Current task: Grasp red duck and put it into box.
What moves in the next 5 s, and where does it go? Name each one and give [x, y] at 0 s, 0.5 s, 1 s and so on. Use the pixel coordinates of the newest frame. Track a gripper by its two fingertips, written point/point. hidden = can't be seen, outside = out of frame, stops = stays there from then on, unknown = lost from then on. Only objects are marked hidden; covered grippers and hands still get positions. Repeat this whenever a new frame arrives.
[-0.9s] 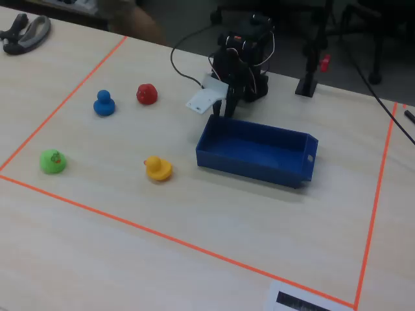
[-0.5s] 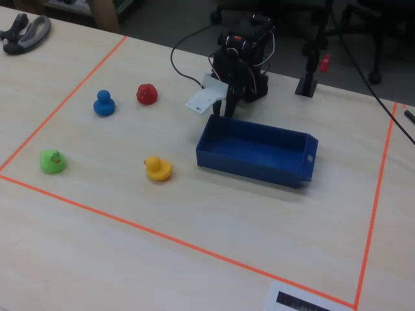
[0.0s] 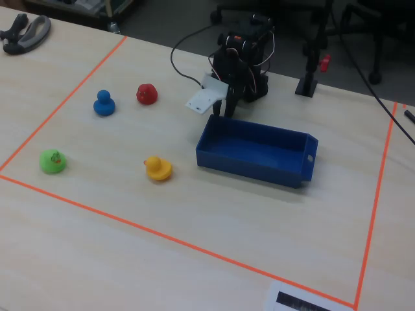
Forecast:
black robot gripper: [217, 117]/[228, 120] [217, 117]/[228, 120] [217, 117]/[228, 120] [217, 117]/[228, 120] [196, 98]/[210, 106] [176, 79]/[193, 91] [135, 53]/[144, 70] [118, 42]/[121, 62] [129, 54]/[132, 74] [131, 68]/[135, 89] [137, 77]/[143, 98]

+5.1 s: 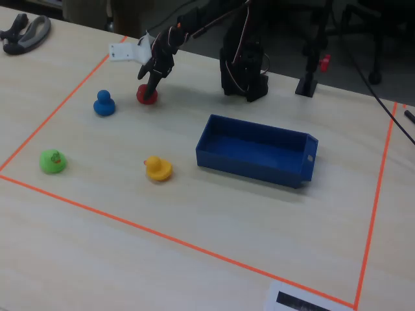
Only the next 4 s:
red duck: [147, 94] [147, 94] [146, 87] [181, 91] [246, 123] [257, 148] stops
black robot gripper: [139, 79]/[145, 100] [141, 83]/[147, 103] [141, 82]/[144, 93] [177, 87]/[180, 96] [238, 116]/[248, 121] [231, 113]/[244, 116] [212, 78]/[217, 80] [215, 80]/[220, 81] [217, 110]/[221, 112]

